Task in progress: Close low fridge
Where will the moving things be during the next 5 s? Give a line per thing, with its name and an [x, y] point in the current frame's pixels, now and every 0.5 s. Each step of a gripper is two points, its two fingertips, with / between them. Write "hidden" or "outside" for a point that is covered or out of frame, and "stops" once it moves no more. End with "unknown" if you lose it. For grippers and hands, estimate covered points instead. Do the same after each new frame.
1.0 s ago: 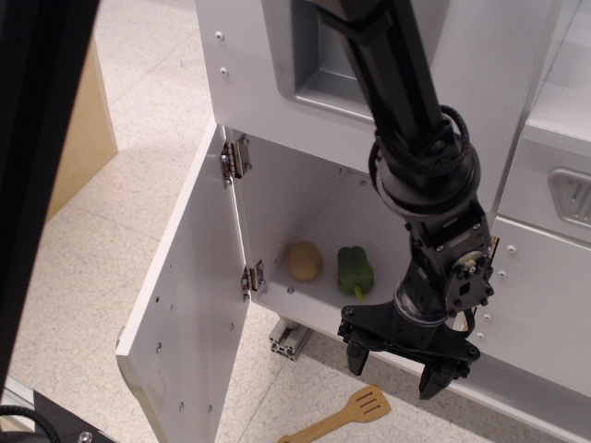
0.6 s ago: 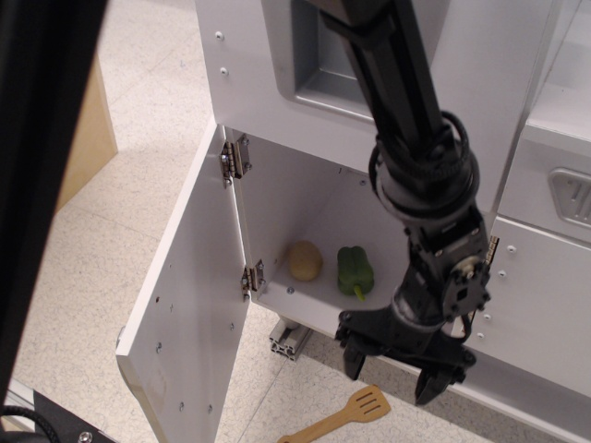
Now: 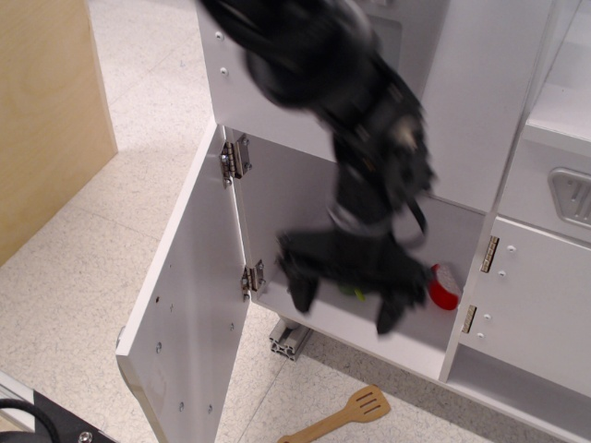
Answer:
white fridge door with handle: [190, 317] [190, 317] [190, 317] [204, 316] [272, 313] [292, 307] [295, 306] [295, 306] [295, 306] [322, 288] [342, 267]
black robot gripper: [302, 312]/[382, 333] [217, 238]/[292, 252] [151, 201]/[219, 211] [174, 235]/[246, 242] [236, 255]/[306, 255] [257, 255]/[327, 251] [264, 239]/[340, 237] [185, 274]/[253, 281] [212, 319]/[276, 327] [270, 316]/[333, 318] [306, 301]/[367, 300]

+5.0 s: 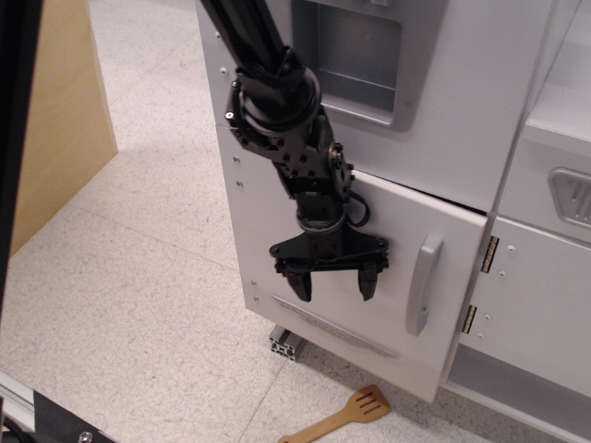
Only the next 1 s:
black robot gripper: [306, 301]/[367, 300] [311, 298]/[370, 297] [295, 307]/[356, 309]

